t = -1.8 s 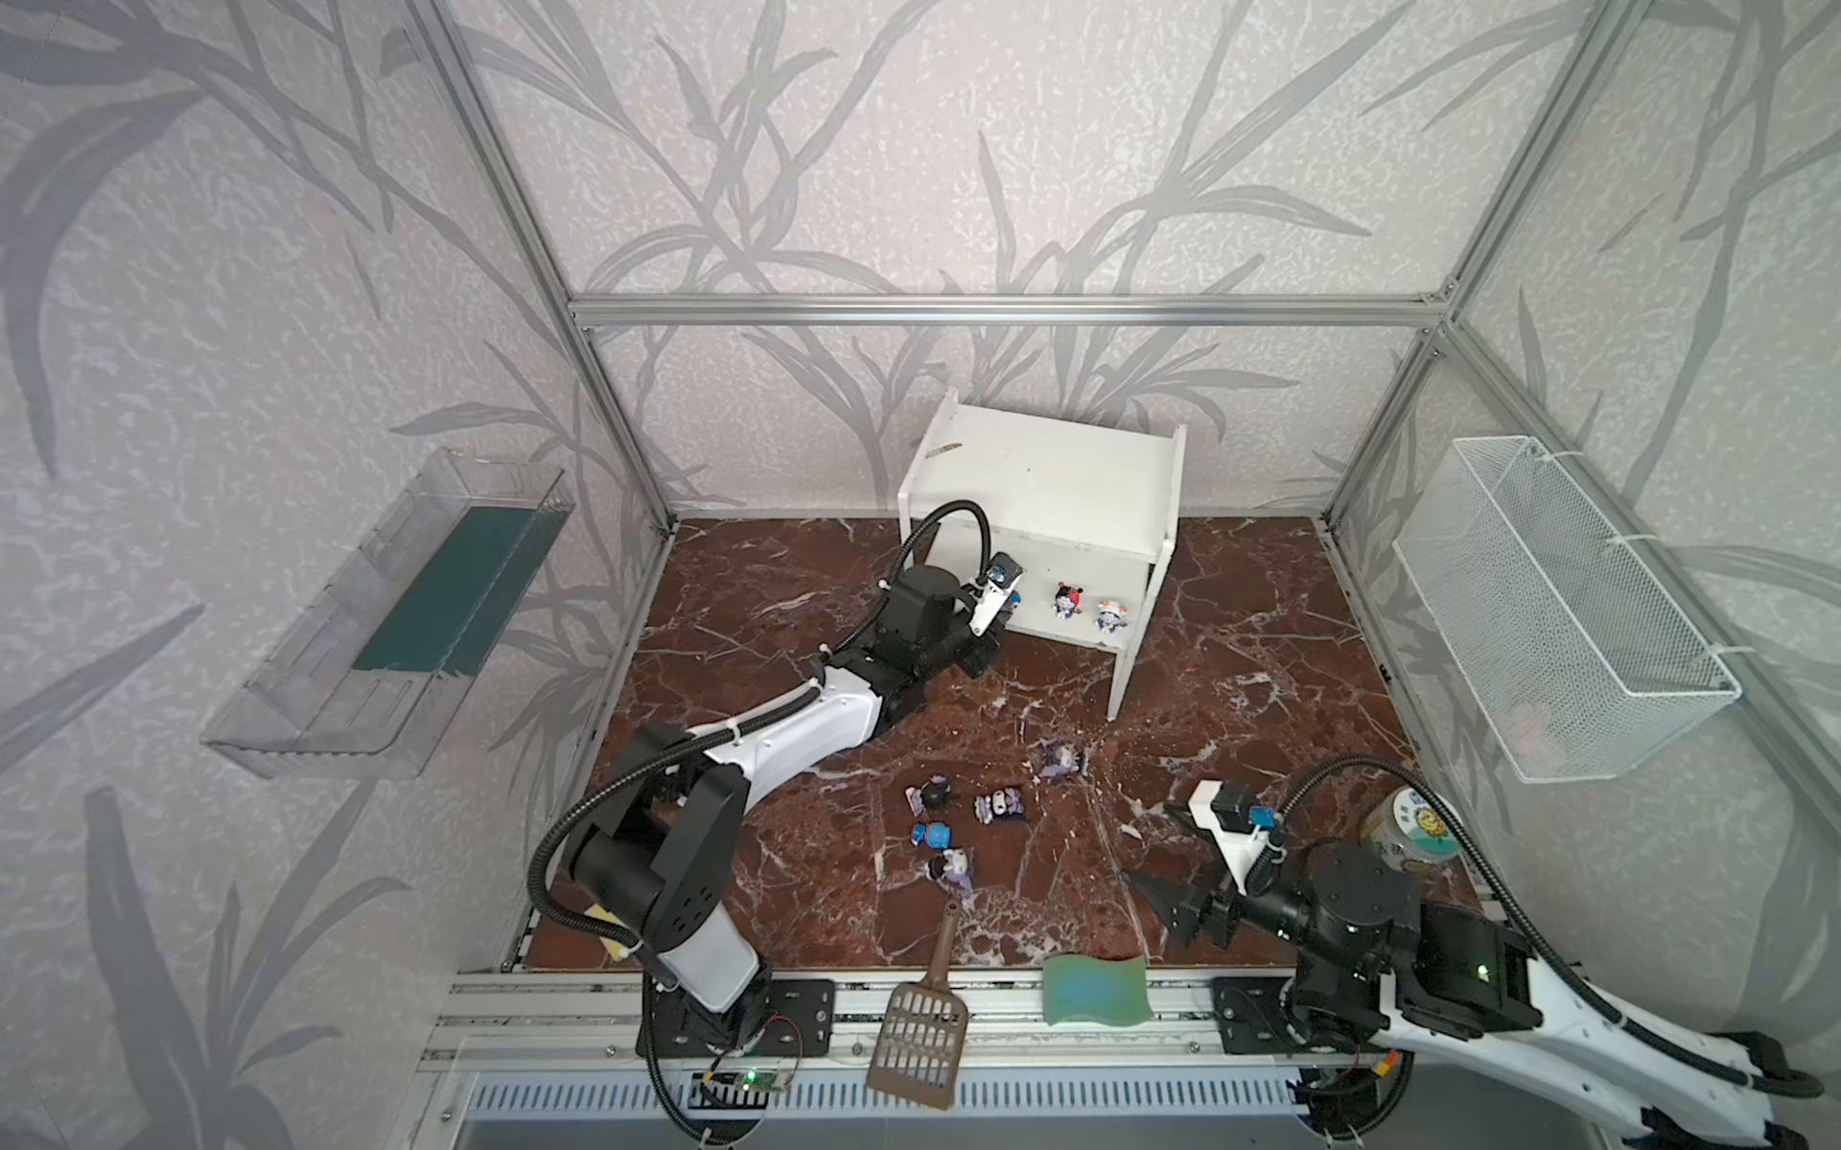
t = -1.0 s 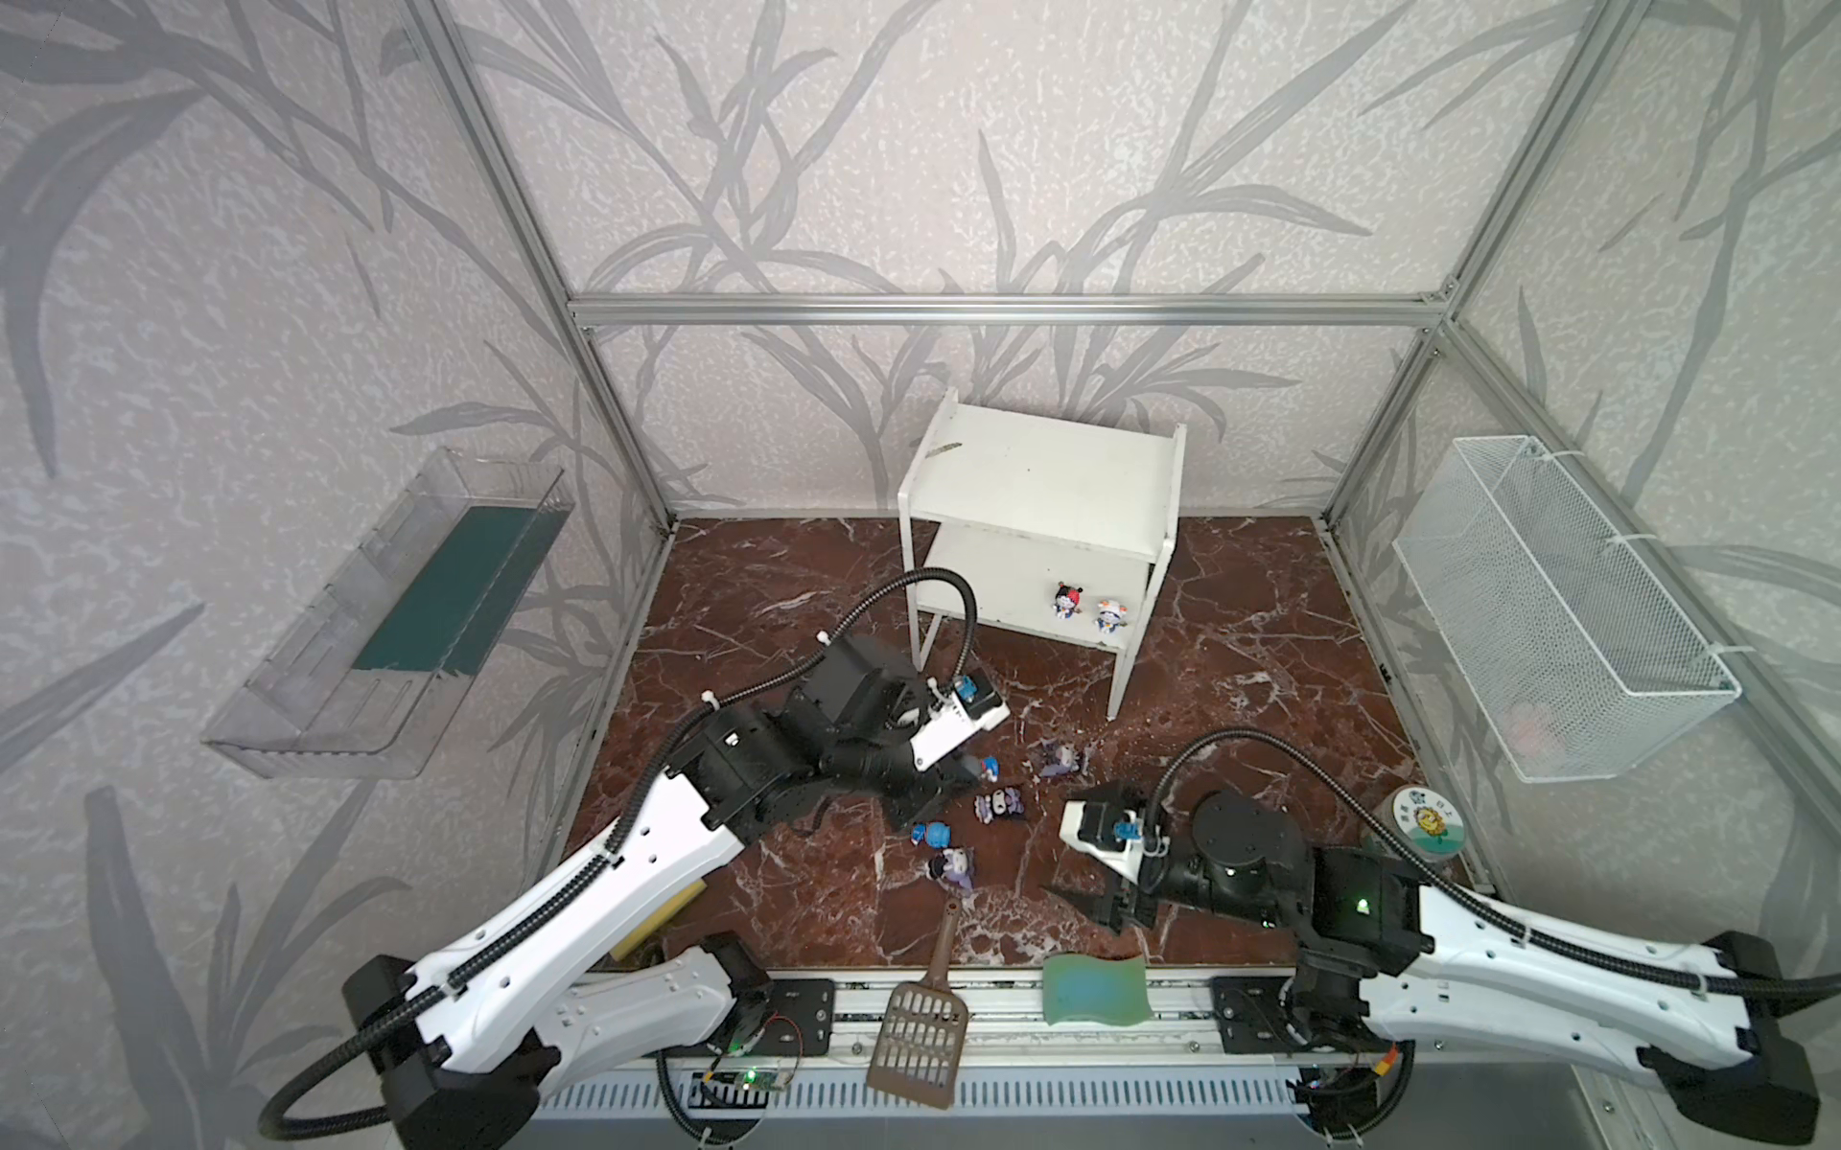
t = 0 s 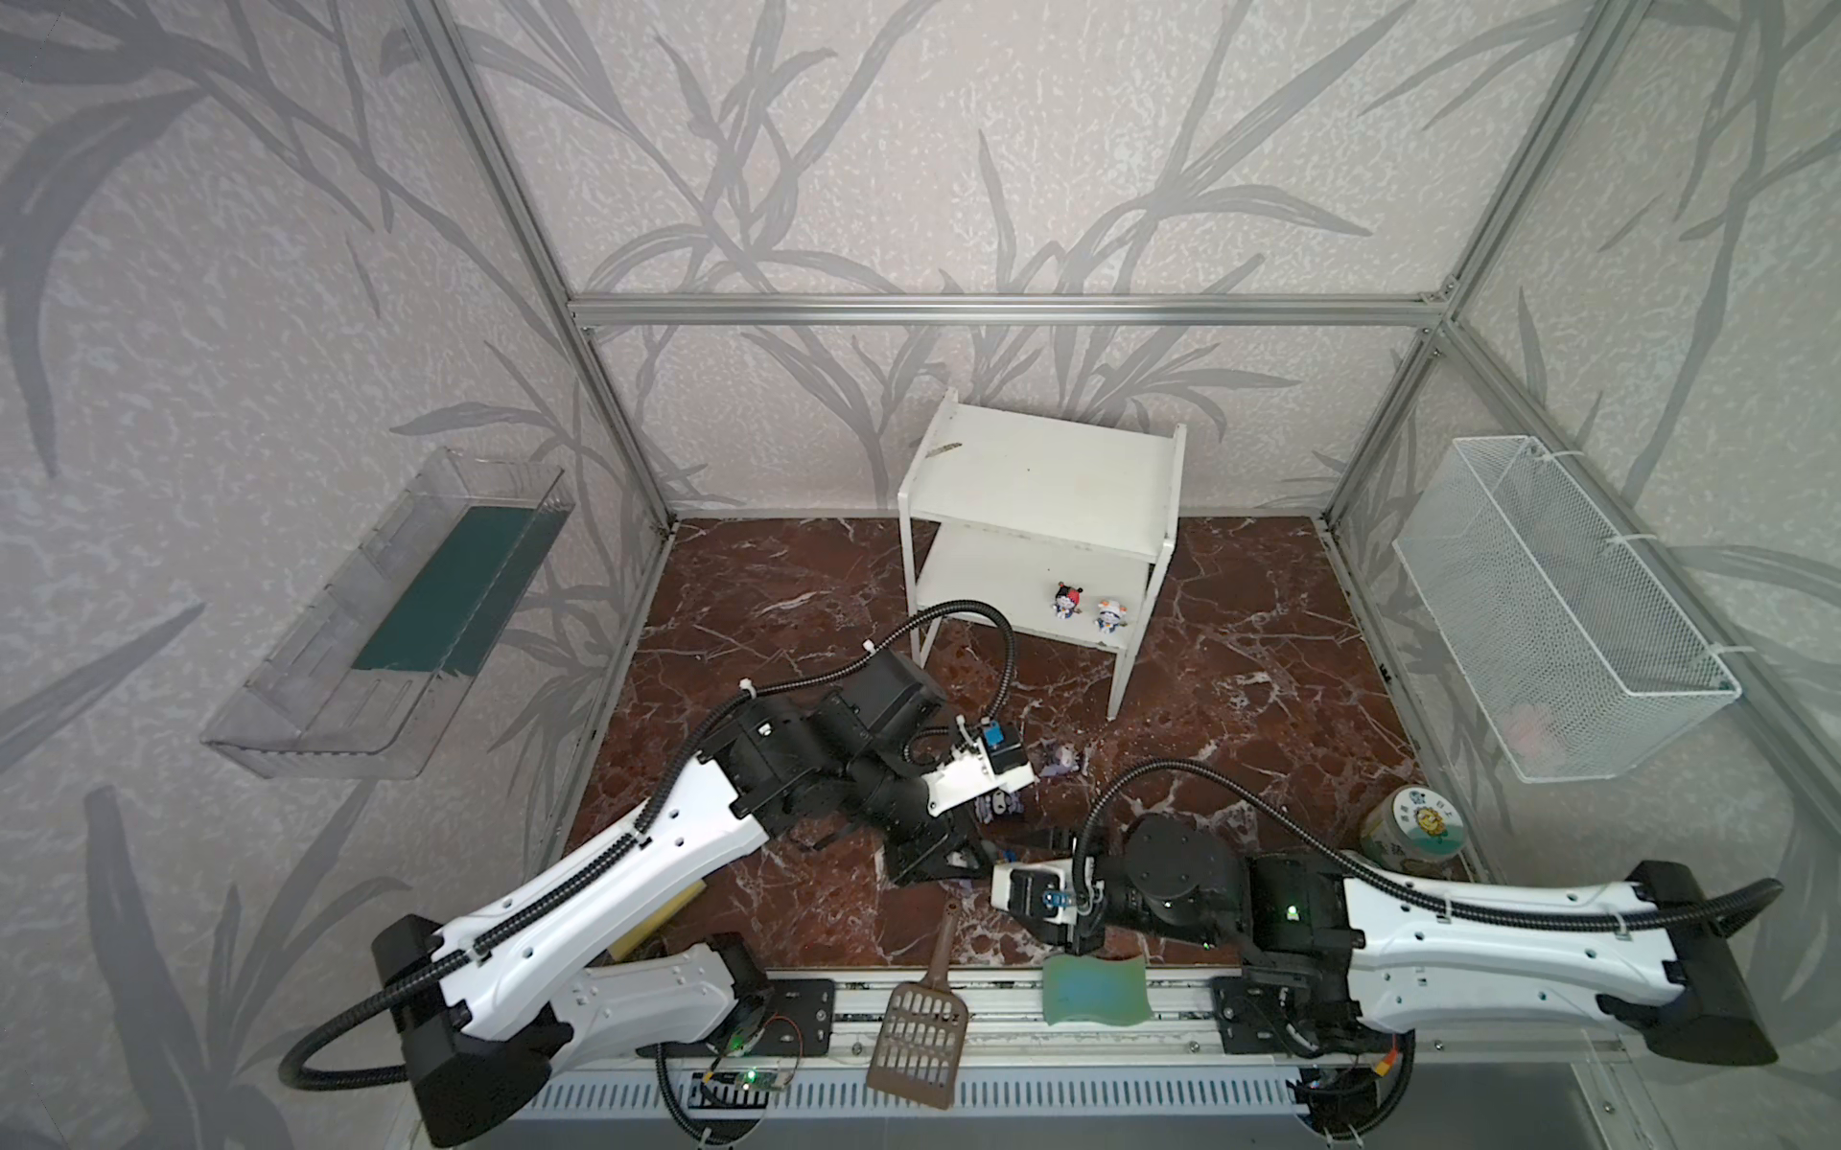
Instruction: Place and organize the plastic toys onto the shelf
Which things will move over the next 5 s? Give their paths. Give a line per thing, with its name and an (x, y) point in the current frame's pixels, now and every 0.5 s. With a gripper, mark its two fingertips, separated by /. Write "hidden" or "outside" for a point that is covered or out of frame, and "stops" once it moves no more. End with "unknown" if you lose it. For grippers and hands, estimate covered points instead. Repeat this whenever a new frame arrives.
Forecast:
small blue and white figurine with grey hat: hidden hidden hidden (1070, 822) (1073, 817) (1076, 811) (1079, 811) (1047, 753) (1024, 638) (1027, 607) (1026, 602)
robot's left gripper: (988, 855)/(993, 875) (991, 854)/(997, 874) (978, 798)/(1000, 869) (1022, 780)/(1039, 836) (1048, 800)/(1053, 823) (1053, 805)/(1055, 814) (1053, 799)/(1053, 799) (1029, 744)/(1029, 744) (1009, 634)/(1009, 634) (1014, 613)/(1014, 613) (1018, 606)/(1018, 606)
robot's right gripper: (985, 894)/(991, 841) (988, 866)/(991, 848) (1025, 850)/(1031, 833) (1057, 837)/(1064, 823) (1061, 829)/(1067, 815) (1059, 825)/(1066, 812) (1056, 838)/(1074, 799) (1095, 853)/(1127, 792) (1101, 871)/(1141, 797) stops

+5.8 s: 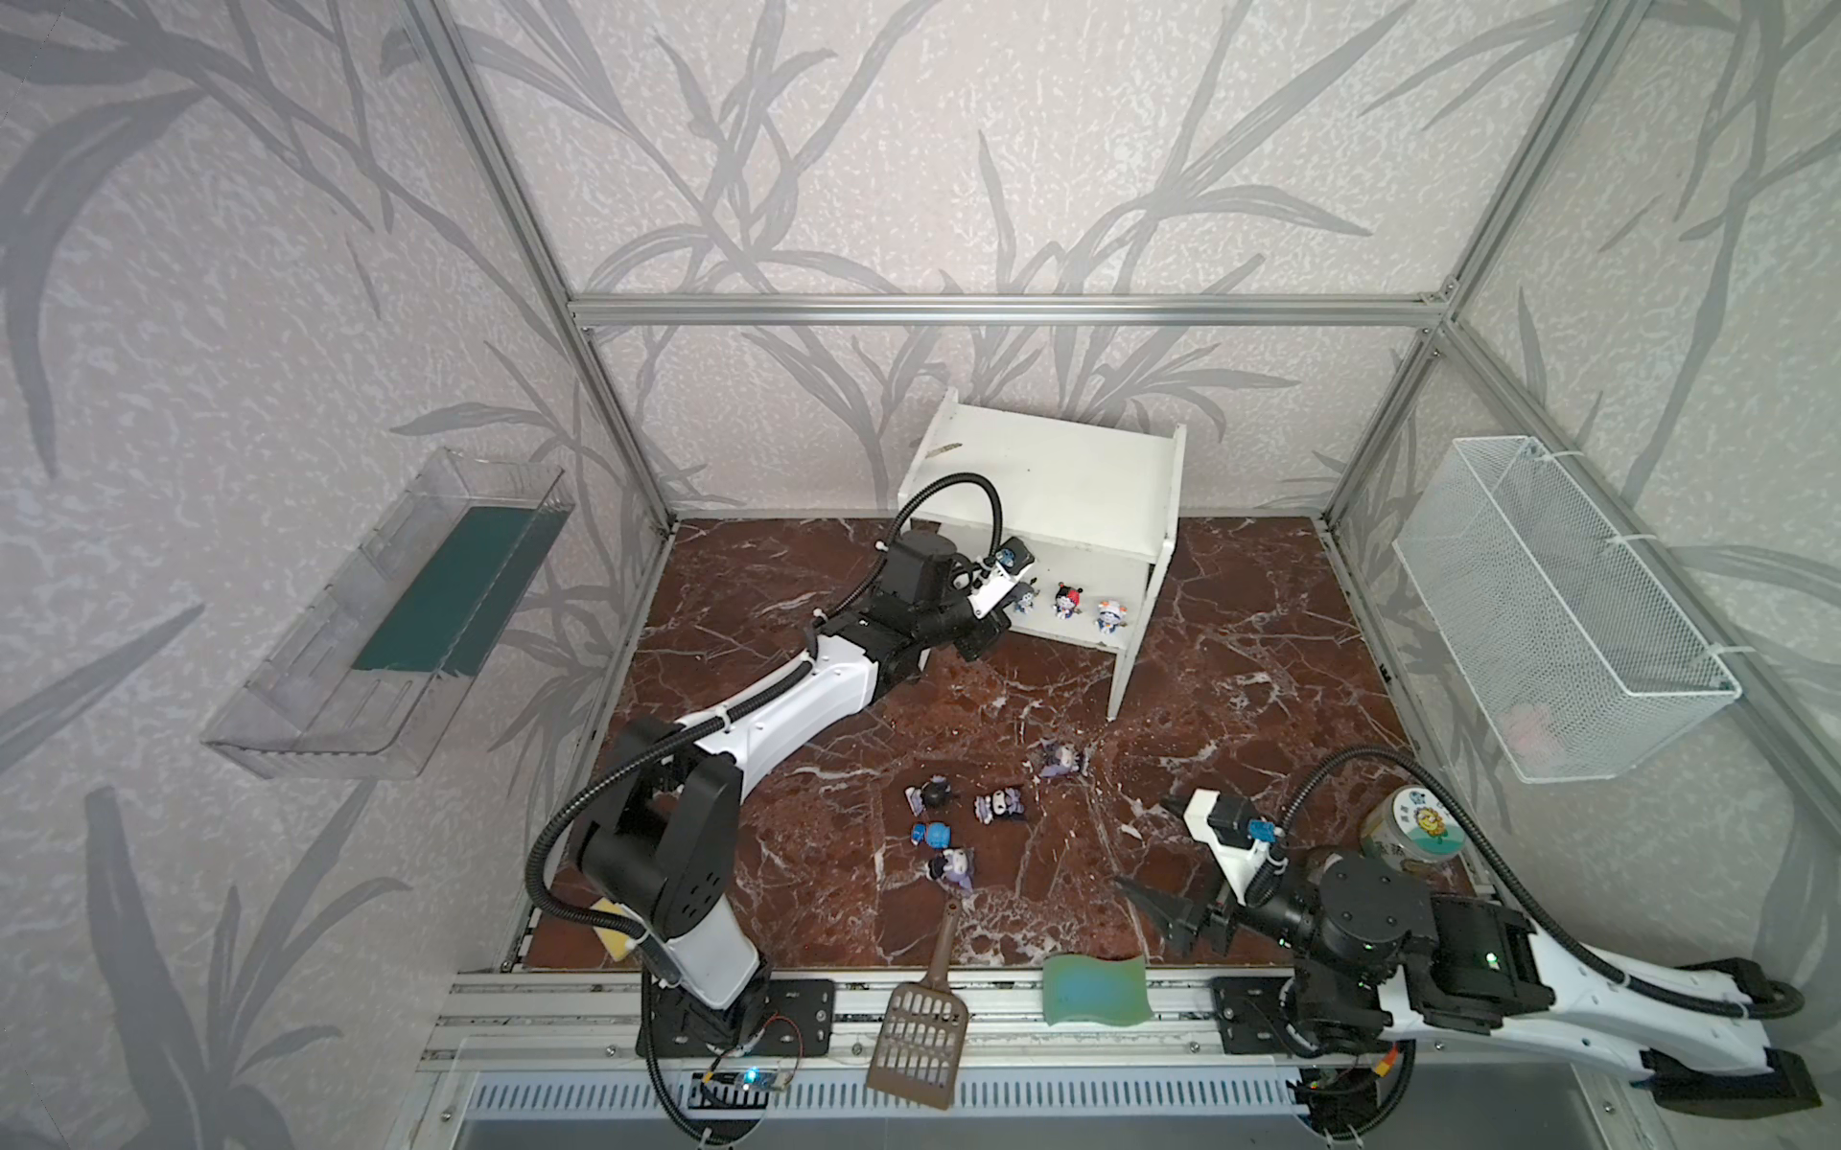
robot's left gripper: (1014, 597)/(1014, 597) (1007, 589)/(1013, 597) (1001, 584)/(1011, 596) (998, 579)/(1005, 587) (994, 573)/(1006, 586) (975, 576)/(1006, 605) (943, 592)/(1008, 636) (867, 674)/(944, 705) (828, 746)/(906, 759) (763, 765)/(845, 754) (755, 763)/(837, 750)
robot's right gripper: (1114, 875)/(1154, 802) (1113, 877)/(1152, 803) (1113, 878)/(1151, 804) (1111, 877)/(1150, 803) (1108, 880)/(1146, 805) (1088, 873)/(1133, 805) (1084, 818)/(1140, 793) (1065, 817)/(1111, 795) (1023, 834)/(1056, 807) (920, 862)/(944, 828) (917, 852)/(942, 816)

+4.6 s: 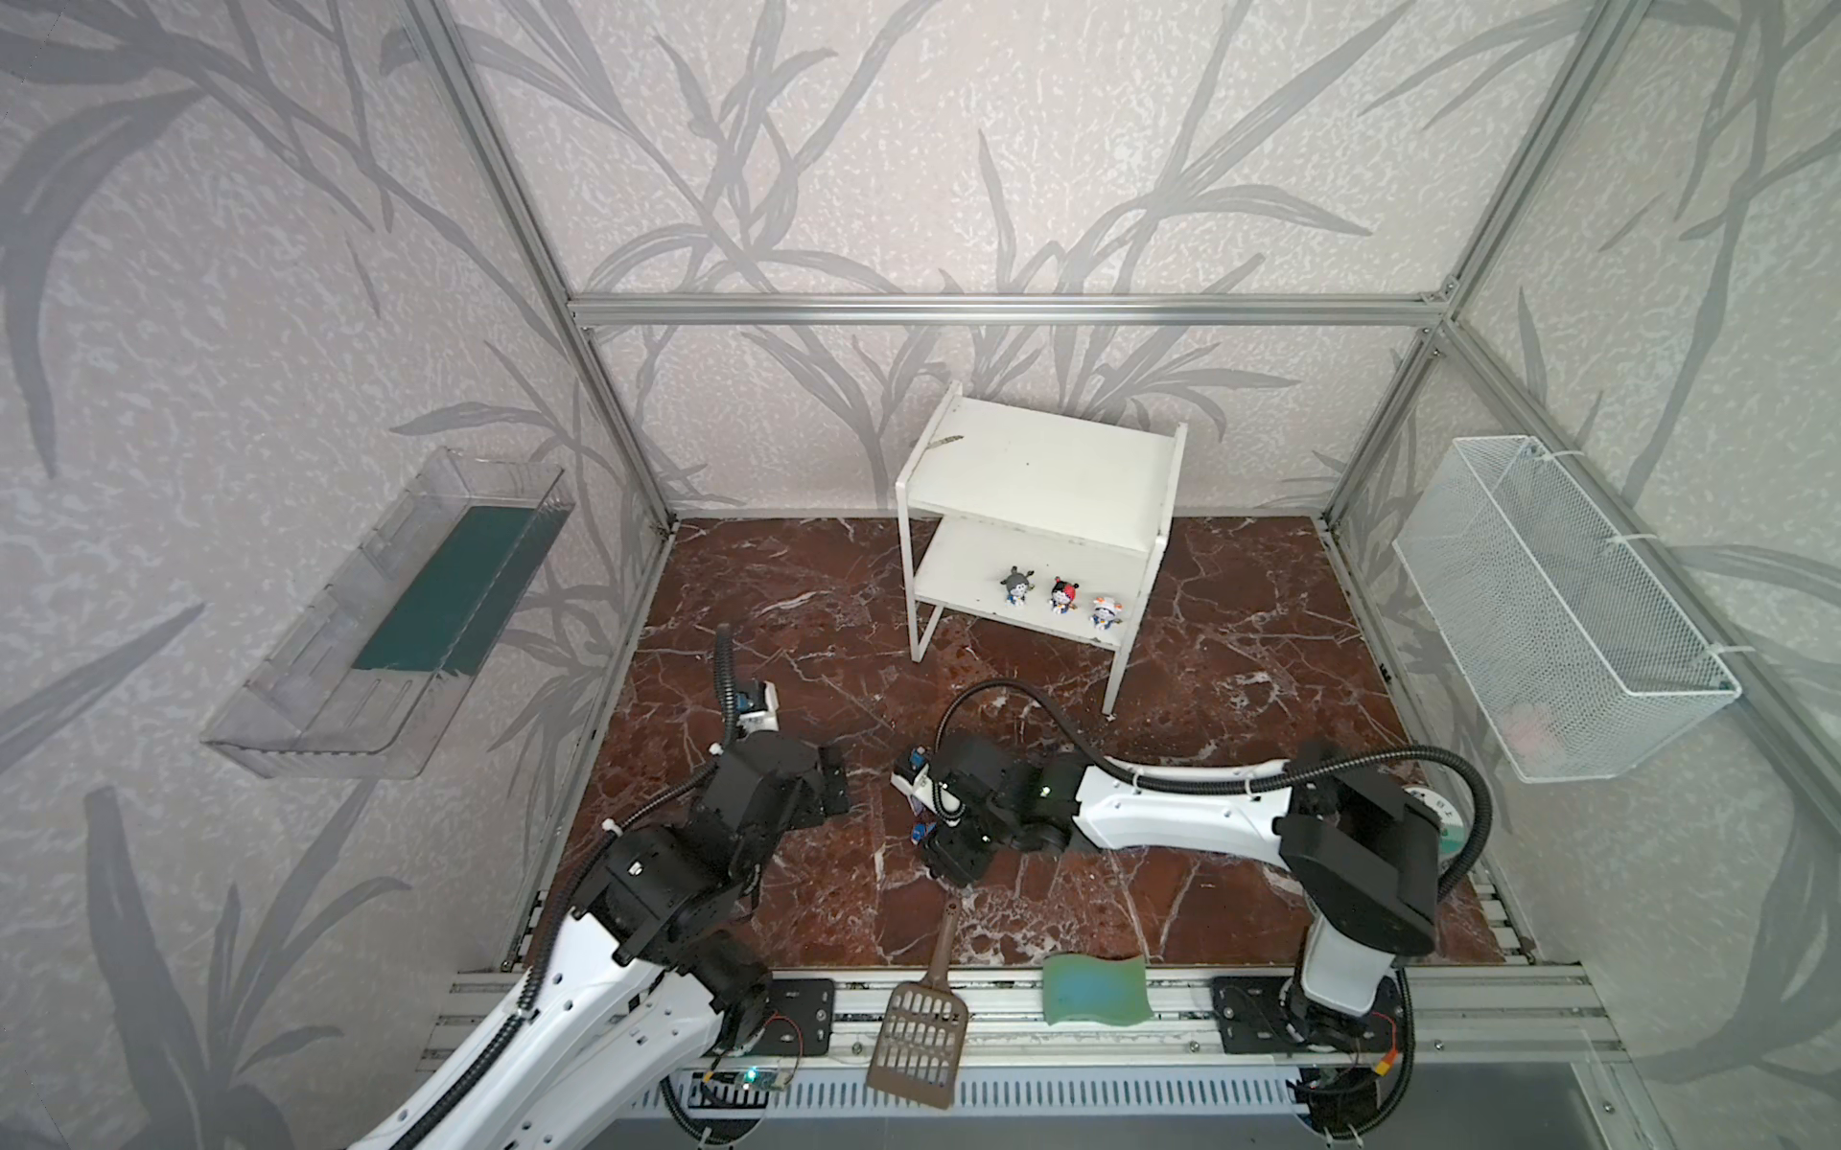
round blue cat figurine: (932, 837) hidden hidden (987, 835) (1061, 851) (1087, 837) (1087, 837) hidden hidden hidden (1056, 831)
robot's left gripper: (757, 764)/(838, 751) (755, 762)/(837, 749) (755, 762)/(837, 749) (789, 751)/(868, 747) (856, 743)/(928, 754) (871, 742)/(942, 754) stops
robot's right gripper: (916, 859)/(942, 821) (918, 848)/(942, 814) (921, 830)/(936, 810) (986, 839)/(1001, 820) (1065, 855)/(1086, 842) (1085, 839)/(1111, 826) (1082, 855)/(1111, 836) (1050, 885)/(1073, 862) (1068, 860)/(1091, 840) (1063, 852)/(1074, 843) (1060, 828)/(1073, 821)

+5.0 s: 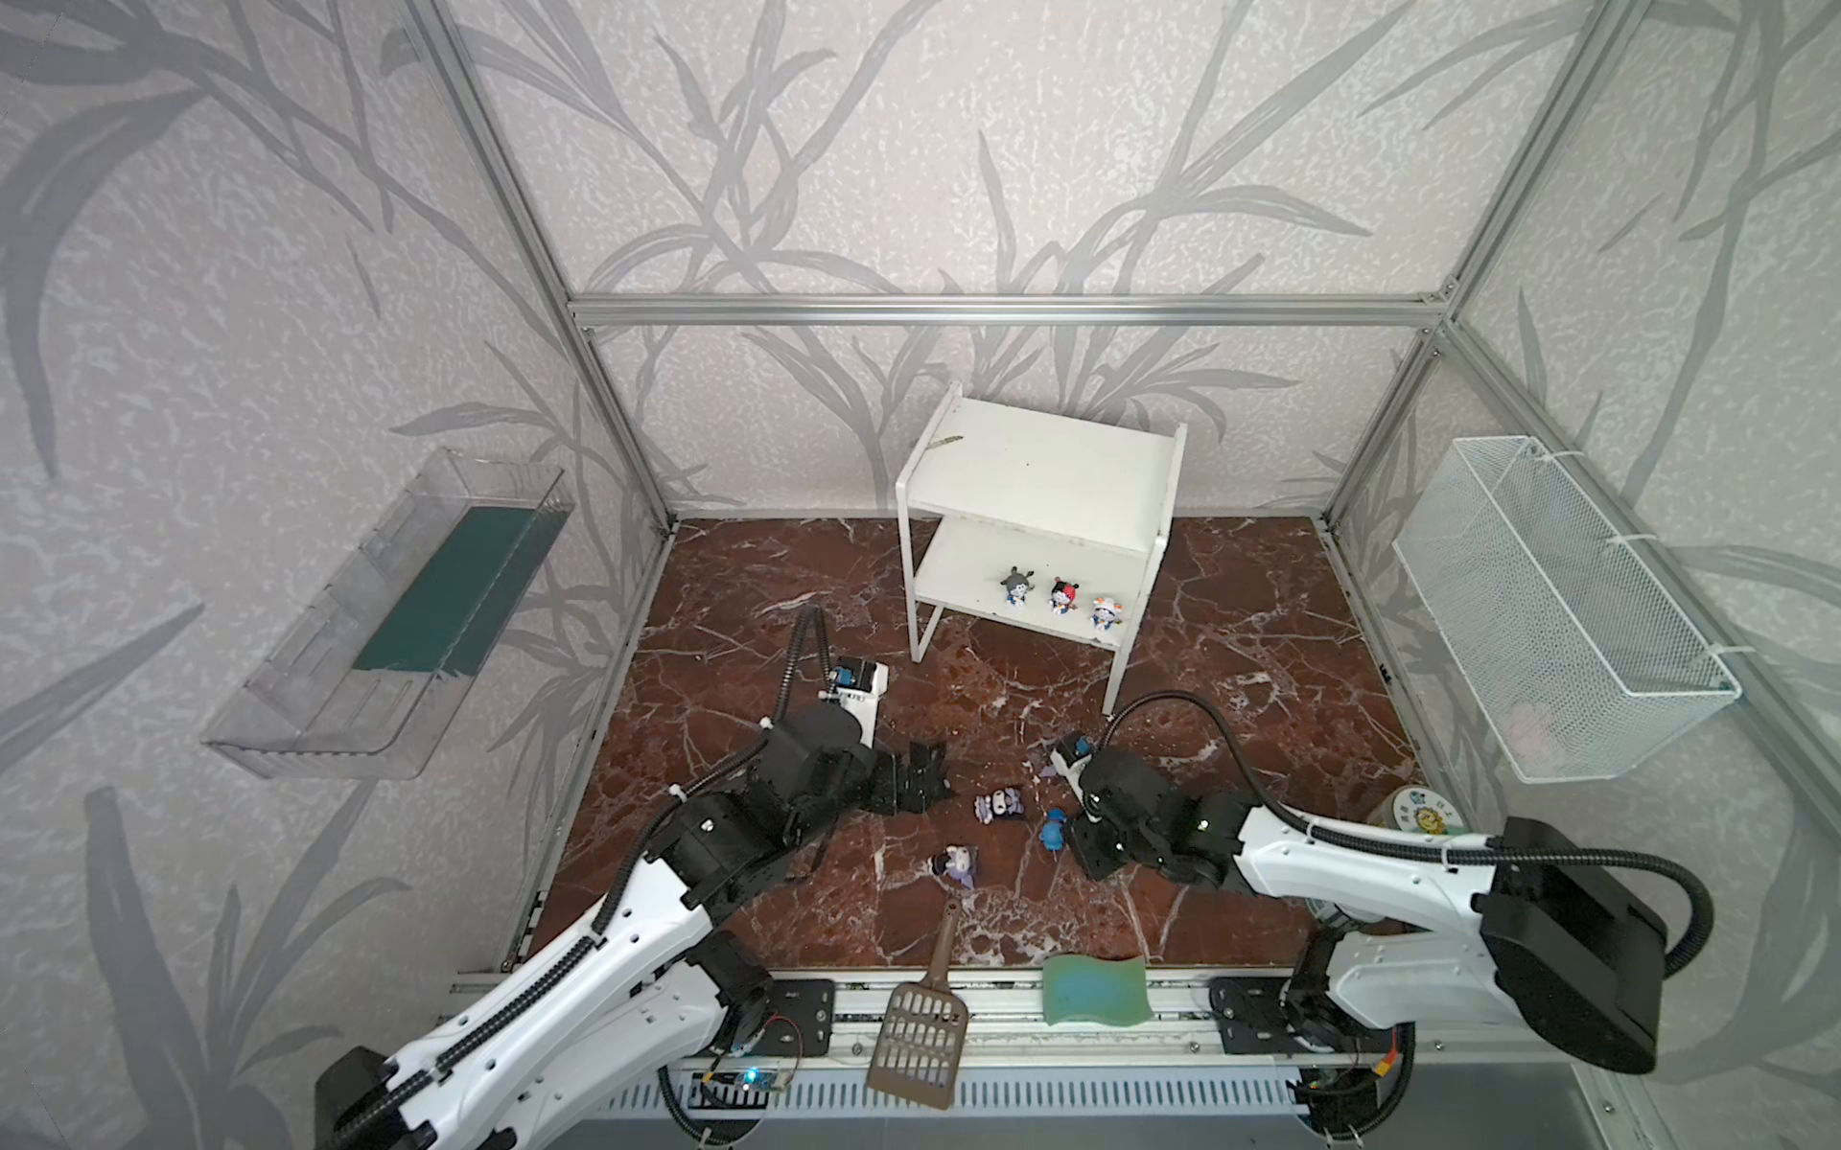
robot's right gripper: (1058, 830)/(1071, 822) (1068, 831)/(1083, 825) (1048, 825)/(1064, 819) (1035, 817)/(1054, 808) (1009, 830)/(1040, 810) (1023, 834)/(1055, 813) (1016, 831)/(1047, 811) (1016, 833)/(1048, 814) (1057, 824)/(1088, 810) (1045, 812)/(1072, 796) (1039, 798)/(1052, 788)

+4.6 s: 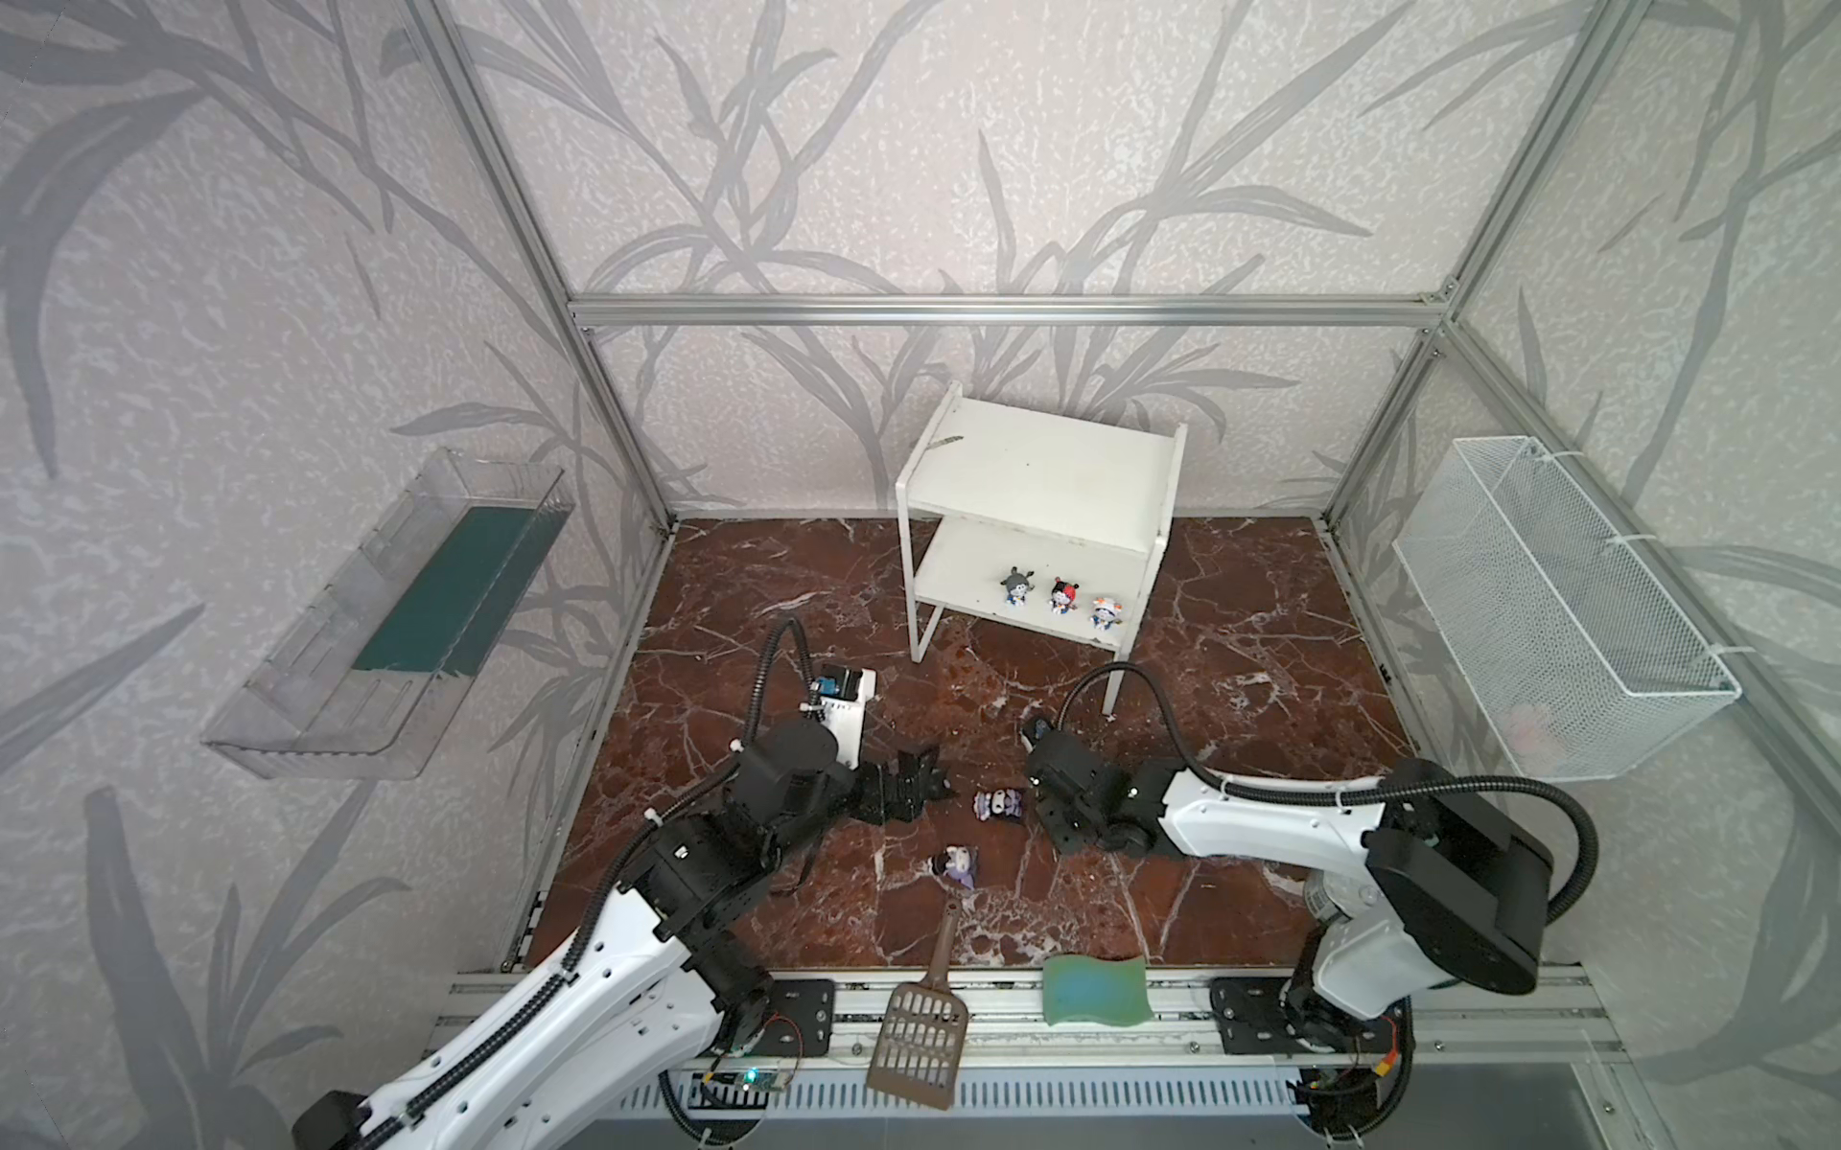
robot's right gripper: (1043, 805)/(1068, 790) (1039, 798)/(1050, 790) (1040, 825)/(1067, 802) (1043, 826)/(1065, 802) (1046, 814)/(1058, 798) (1047, 831)/(1060, 819) (1048, 846)/(1058, 850) (1078, 825)/(1100, 836) (1076, 851)/(1113, 839) (1043, 860)/(1091, 835) (1065, 835)/(1118, 814)

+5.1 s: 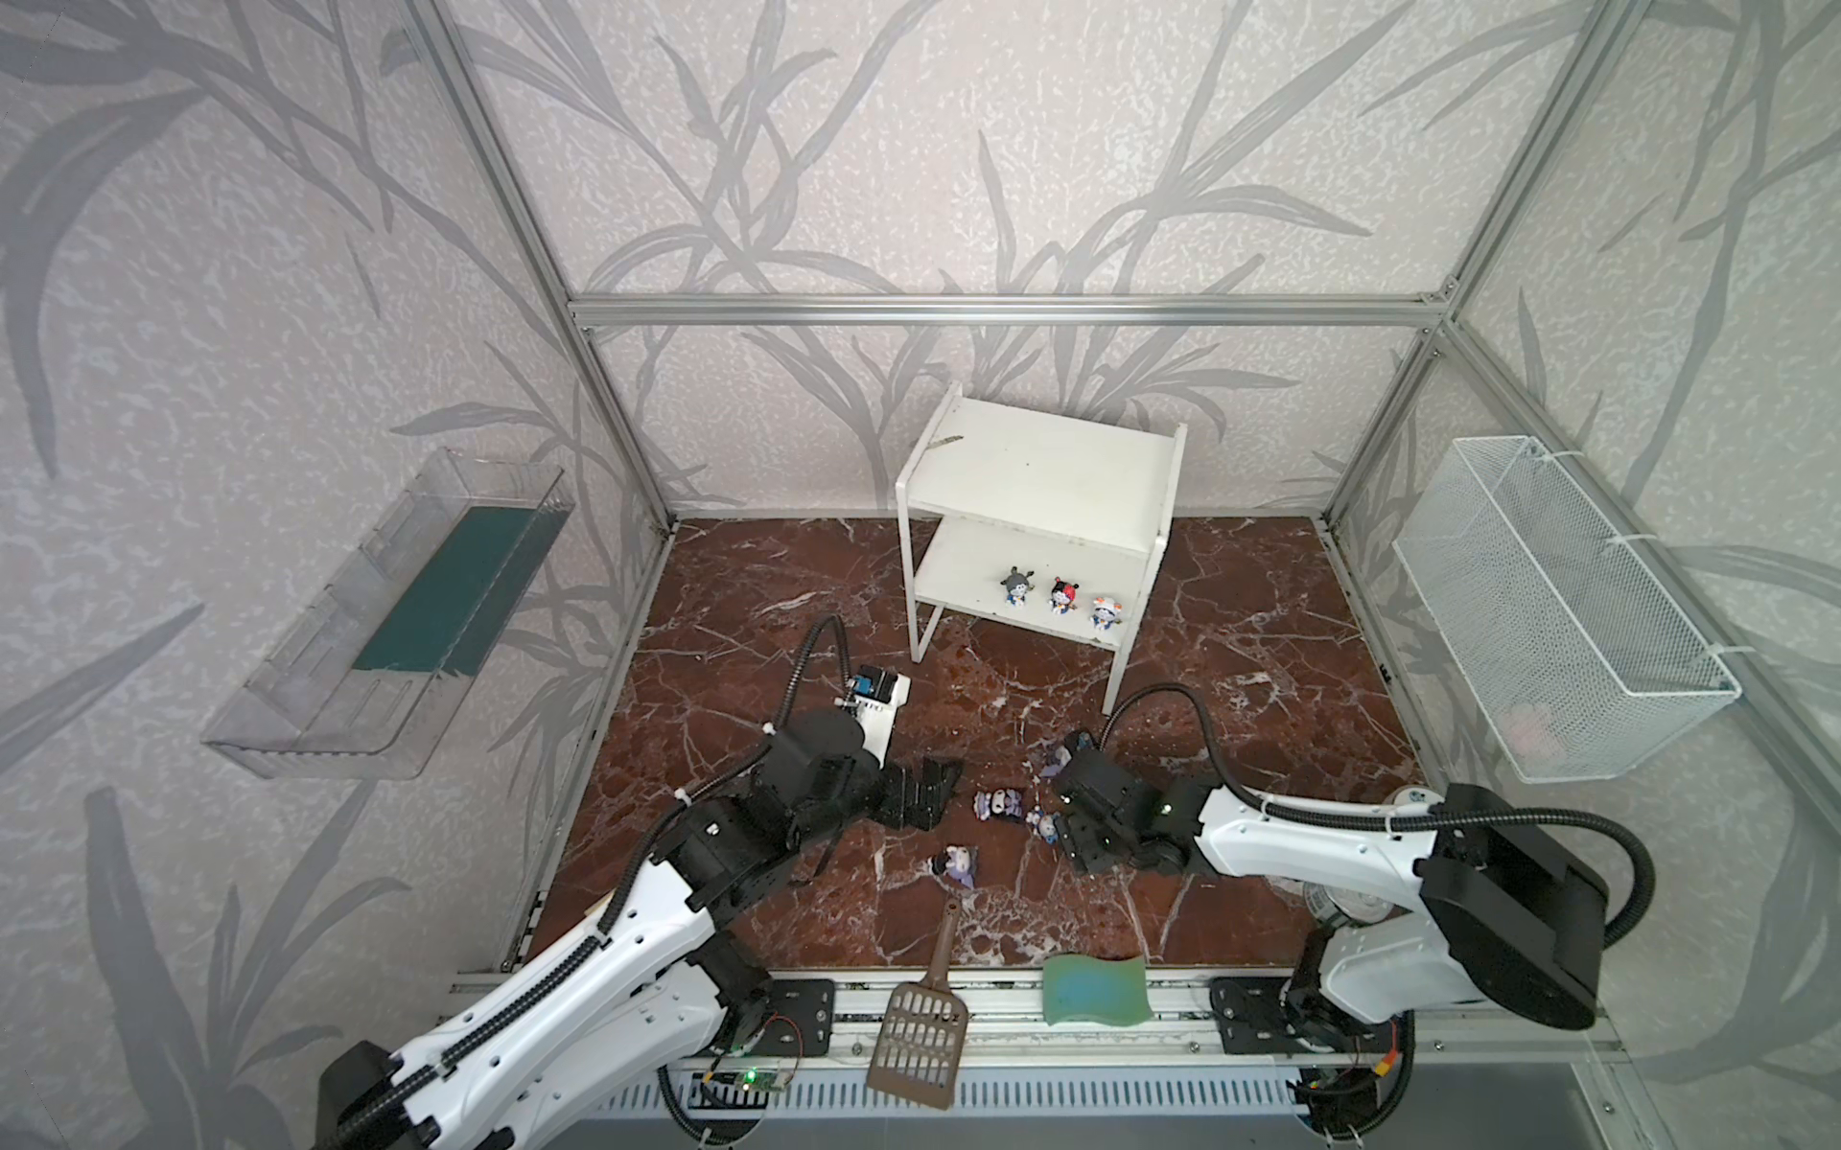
robot's right gripper: (1062, 833)/(1113, 811) (1042, 852)/(1091, 823) (1065, 813)/(1118, 795) (1063, 813)/(1095, 802) (1024, 811)/(1037, 807) (1010, 809)/(1021, 806) (1059, 823)/(1071, 817) (1068, 862)/(1100, 853) (1048, 848)/(1075, 842) (1064, 840)/(1080, 834) (1067, 831)/(1076, 825)

